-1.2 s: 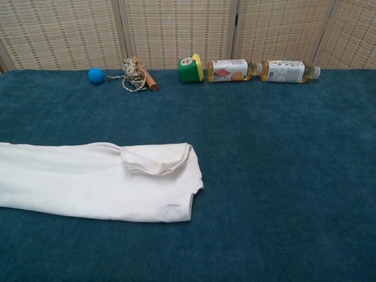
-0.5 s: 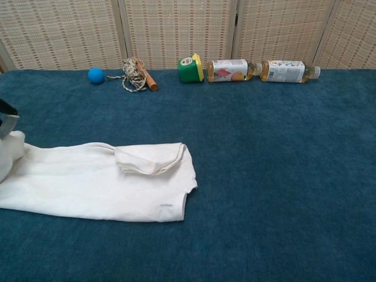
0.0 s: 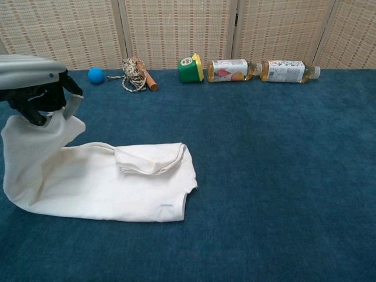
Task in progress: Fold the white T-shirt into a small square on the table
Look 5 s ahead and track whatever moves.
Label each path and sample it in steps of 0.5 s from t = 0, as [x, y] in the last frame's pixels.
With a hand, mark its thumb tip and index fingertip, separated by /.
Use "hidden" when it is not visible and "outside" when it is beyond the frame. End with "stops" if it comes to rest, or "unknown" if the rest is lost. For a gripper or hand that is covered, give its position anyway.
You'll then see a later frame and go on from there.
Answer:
white T-shirt: [92, 175] [115, 182] [119, 181] [122, 181] [125, 181] [126, 182] stops
five-fingered robot hand: [49, 119]/[66, 117] [110, 133]/[123, 133] [139, 147]/[150, 147] [155, 146]/[165, 146] [168, 152]/[178, 152] [172, 157]/[186, 147] [170, 152]/[195, 115] [156, 156]/[192, 110] [142, 174]/[183, 128] [135, 185]/[177, 140] [144, 171]/[174, 136]

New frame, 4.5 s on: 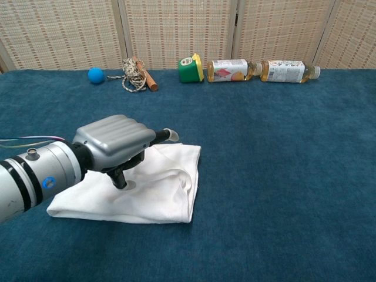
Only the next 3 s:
five-fingered robot hand: [135, 185]/[177, 140] [144, 171]/[174, 136] [156, 154]/[180, 127] [170, 139]/[190, 110] [179, 120]/[198, 80] [119, 124]/[138, 82] [38, 125]/[52, 76]

